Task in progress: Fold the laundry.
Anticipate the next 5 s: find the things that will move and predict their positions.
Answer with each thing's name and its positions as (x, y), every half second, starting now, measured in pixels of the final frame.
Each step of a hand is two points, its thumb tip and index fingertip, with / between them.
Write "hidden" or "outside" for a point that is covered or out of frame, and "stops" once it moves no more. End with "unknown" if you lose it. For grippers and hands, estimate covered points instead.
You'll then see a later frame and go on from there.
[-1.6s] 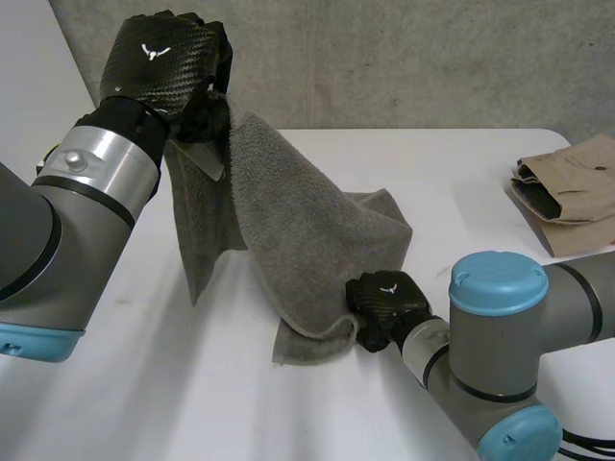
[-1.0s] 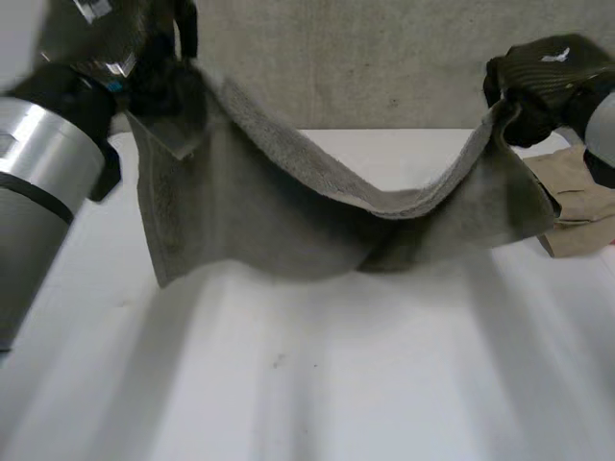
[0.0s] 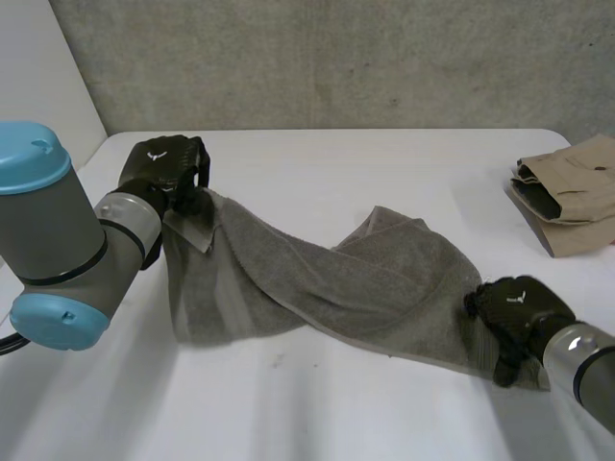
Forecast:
gray towel: (341, 288) (341, 288) (341, 288) (341, 289) (341, 287) (332, 284) (317, 268) stops
left robot hand: (199, 208)/(204, 185) (200, 210)/(205, 187) (201, 211)/(205, 189) (199, 212)/(204, 190) (194, 203)/(200, 181) (180, 199)/(188, 176) (183, 168)/(184, 146) (178, 161)/(180, 139) (174, 157)/(177, 134) (175, 159)/(177, 137) (175, 162)/(178, 140)
right robot hand: (503, 381)/(470, 310) (496, 365)/(469, 304) (489, 349)/(469, 297) (482, 344)/(463, 305) (501, 294)/(482, 265) (496, 336)/(466, 271) (381, 365)/(358, 271) (430, 347)/(414, 281) (468, 338)/(458, 296) (463, 370)/(445, 310) (459, 384)/(437, 314)

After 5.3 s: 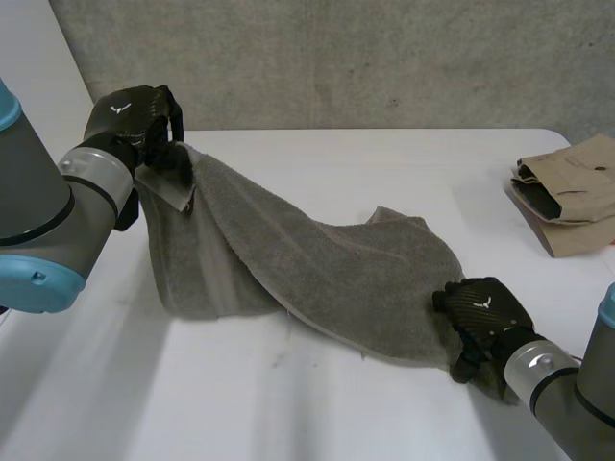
gray towel: (318, 266) (314, 255) (322, 265) (319, 188) (307, 154) (312, 204) (319, 223) (327, 242) stops
left robot hand: (176, 164)/(179, 142) (176, 165)/(179, 143) (166, 202)/(172, 180) (160, 127)/(167, 111) (162, 117)/(165, 99) (167, 198)/(168, 177) (161, 215)/(164, 196) (156, 233)/(160, 215) (155, 241)/(160, 224) stops
right robot hand: (459, 376)/(439, 307) (462, 330)/(448, 287) (499, 280)/(480, 252) (511, 277)/(493, 261) (465, 197)/(444, 165) (465, 222)/(444, 187) (466, 263)/(443, 224) (467, 304)/(443, 260) (465, 309)/(444, 267) (462, 288)/(447, 255) (459, 268)/(449, 243)

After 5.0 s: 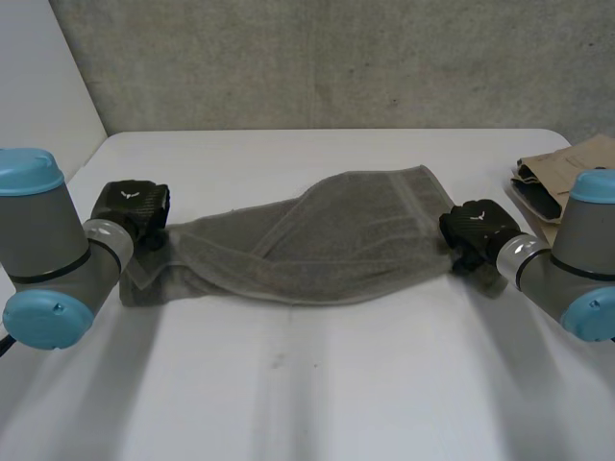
gray towel: (329, 245) (333, 266) (341, 294) (342, 272) (344, 273) (344, 273) (344, 271) (347, 271) (373, 278) (349, 282) (326, 284)
left robot hand: (159, 244)/(163, 227) (143, 292)/(152, 273) (140, 320)/(149, 300) (168, 252)/(174, 221) (191, 266)/(207, 182) (179, 247)/(190, 180) (172, 232)/(182, 160) (191, 261)/(203, 179) (181, 254)/(191, 168) (187, 251)/(198, 162) (229, 263)/(248, 175)
right robot hand: (459, 268)/(449, 243) (520, 300)/(499, 279) (553, 313)/(530, 294) (503, 245)/(480, 215) (503, 243)/(480, 169) (511, 292)/(486, 220) (517, 306)/(488, 231) (534, 303)/(514, 257) (523, 239)/(504, 204) (399, 261)/(364, 203) (389, 313)/(361, 267)

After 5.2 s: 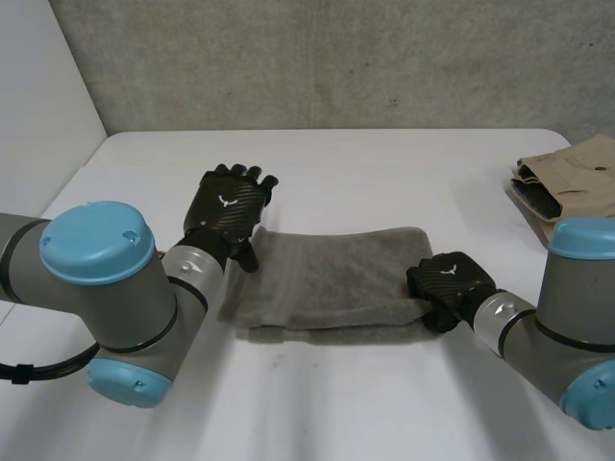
gray towel: (329, 284) (370, 298) (349, 300) (340, 302) (340, 302) (343, 297) (369, 272) (394, 247) (490, 154) (572, 120) (575, 167)
left robot hand: (251, 268)/(273, 181) (234, 269)/(254, 179) (297, 281)/(316, 192) (310, 297)/(332, 209) (294, 300)/(328, 208) (297, 251)/(357, 138) (296, 253)/(356, 141) (295, 254)/(354, 144) (295, 255)/(353, 147) (295, 260)/(353, 153) (302, 254)/(355, 144)
right robot hand: (430, 322)/(413, 291) (464, 280)/(443, 241) (410, 287)/(389, 216) (391, 299)/(368, 217) (387, 324)/(358, 244) (360, 365)/(327, 281) (385, 319)/(360, 253) (411, 274)/(394, 224) (509, 160)/(487, 117) (611, 123)/(598, 77) (613, 169)/(603, 133)

